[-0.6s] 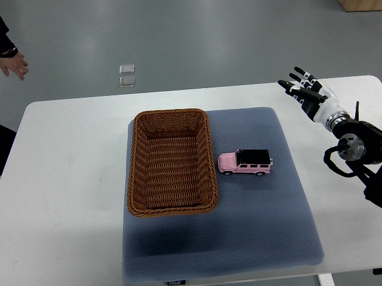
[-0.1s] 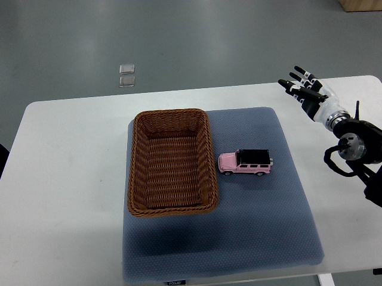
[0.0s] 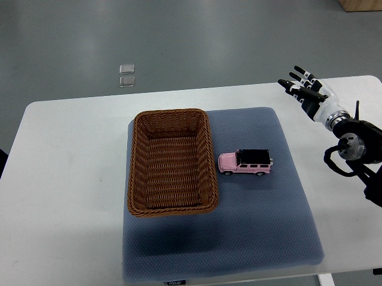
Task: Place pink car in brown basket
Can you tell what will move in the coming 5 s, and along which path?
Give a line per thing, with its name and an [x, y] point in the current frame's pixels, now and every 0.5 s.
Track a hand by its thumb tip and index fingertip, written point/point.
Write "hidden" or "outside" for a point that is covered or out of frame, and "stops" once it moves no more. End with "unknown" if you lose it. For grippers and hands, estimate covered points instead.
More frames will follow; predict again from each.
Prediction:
pink toy car: [245, 162] [245, 162] [245, 162] [245, 162] [245, 162] [245, 162] [245, 162] [245, 162] [230, 156] [203, 146] [177, 135]
right robot hand: [279, 82]/[286, 91] [277, 81]/[285, 90] [276, 80]/[283, 88] [266, 92]/[275, 85] [255, 138]/[255, 107] [258, 154]/[249, 123] [261, 170]/[243, 138] [261, 174]/[243, 147] [245, 165]/[229, 140] [218, 153]/[204, 128] [192, 140]/[178, 115]

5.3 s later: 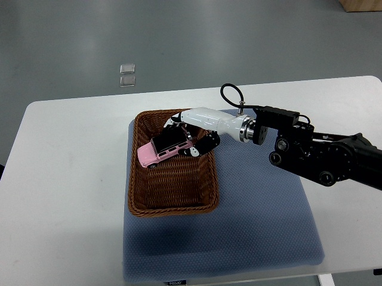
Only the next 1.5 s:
pink toy car: [165, 148] [166, 153] [168, 158] [169, 160]
right robot hand: [180, 152]/[165, 127] [205, 124]/[203, 106] [230, 96]/[242, 85] [253, 84]/[267, 84]

